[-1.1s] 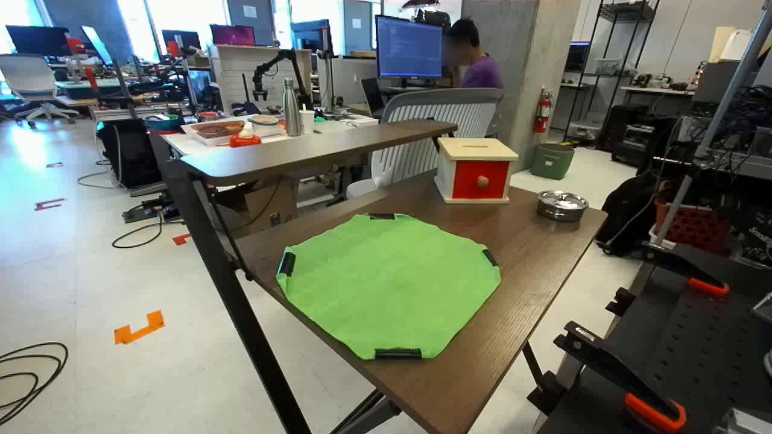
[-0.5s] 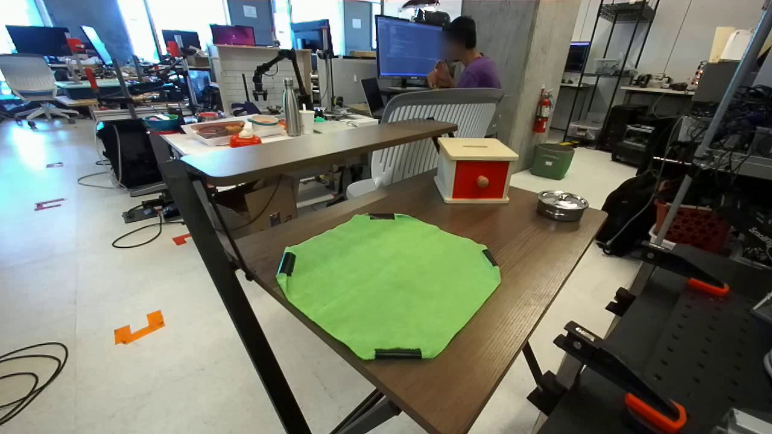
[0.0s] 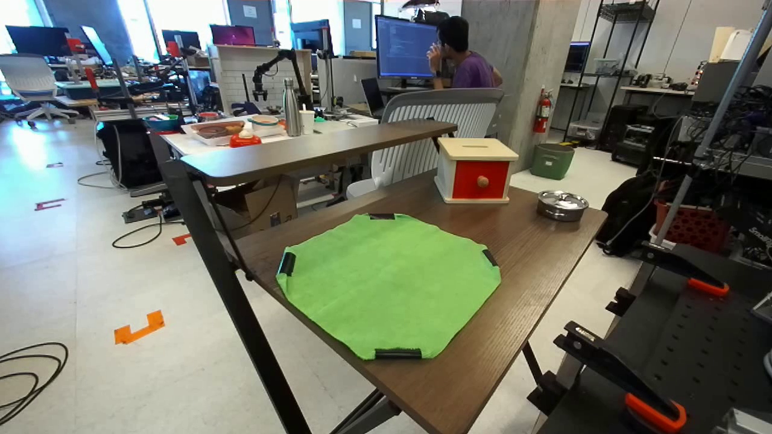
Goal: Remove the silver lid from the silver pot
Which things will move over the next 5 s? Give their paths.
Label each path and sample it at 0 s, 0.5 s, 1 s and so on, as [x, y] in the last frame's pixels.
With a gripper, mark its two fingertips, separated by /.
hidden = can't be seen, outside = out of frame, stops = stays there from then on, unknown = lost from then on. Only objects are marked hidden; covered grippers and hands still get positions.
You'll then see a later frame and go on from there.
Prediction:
gripper: outside outside [583, 40]/[513, 28] [636, 90]/[570, 81] [644, 132]/[583, 121] [620, 149]/[568, 138] [600, 167]/[552, 159] [596, 183]/[548, 176] [600, 194]/[552, 187] [598, 194]/[552, 187] [585, 200]/[555, 196]

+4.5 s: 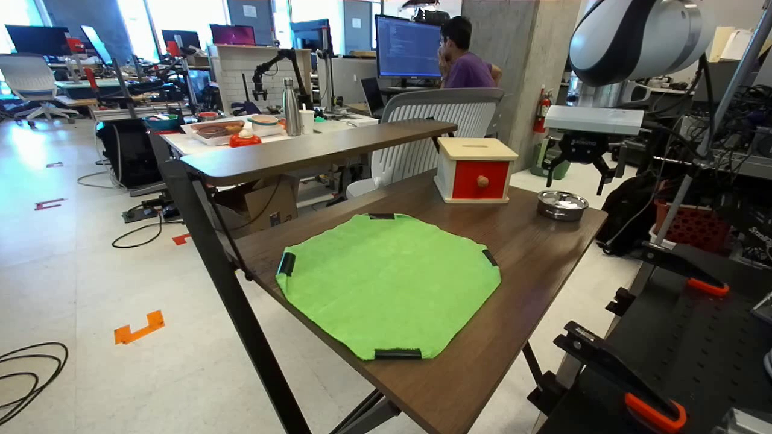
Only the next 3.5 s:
silver lid: [563, 199] [563, 199] [562, 197] [556, 184] [556, 177] [551, 207] [549, 219] [547, 230]
gripper: [598, 194]/[551, 187] [584, 200]/[556, 196] [569, 197]/[559, 196] [562, 180]/[552, 179] [562, 172]/[551, 171] [558, 209]/[546, 209] [563, 232]/[551, 233] [554, 230]/[543, 231]

